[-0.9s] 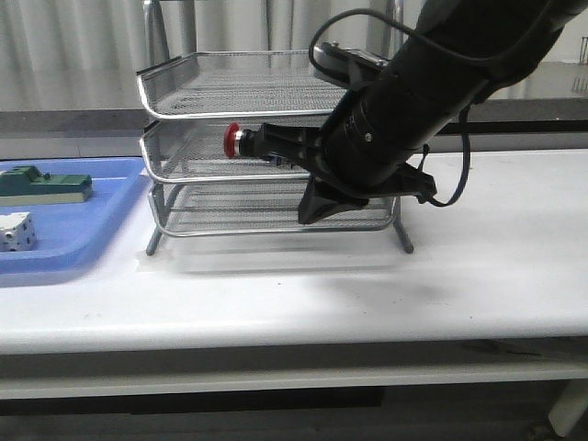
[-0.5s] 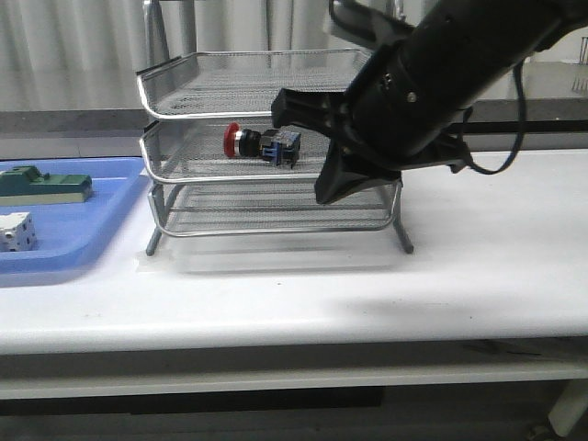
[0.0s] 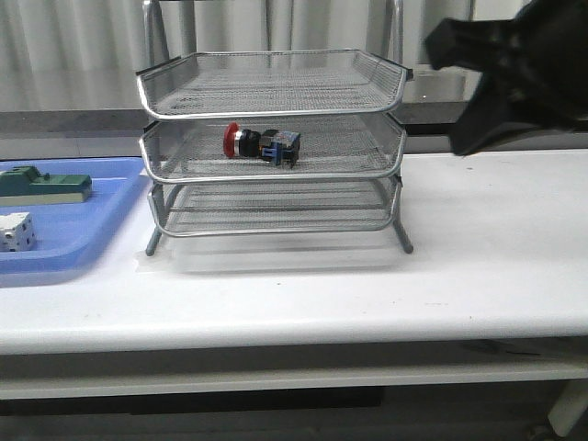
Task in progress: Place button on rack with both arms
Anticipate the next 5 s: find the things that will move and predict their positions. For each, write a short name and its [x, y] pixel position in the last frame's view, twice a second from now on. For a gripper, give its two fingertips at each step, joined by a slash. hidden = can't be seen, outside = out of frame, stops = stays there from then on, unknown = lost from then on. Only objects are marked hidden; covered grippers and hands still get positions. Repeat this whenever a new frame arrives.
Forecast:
robot's right gripper: [459, 143]/[459, 143] outside outside outside outside outside outside outside stops

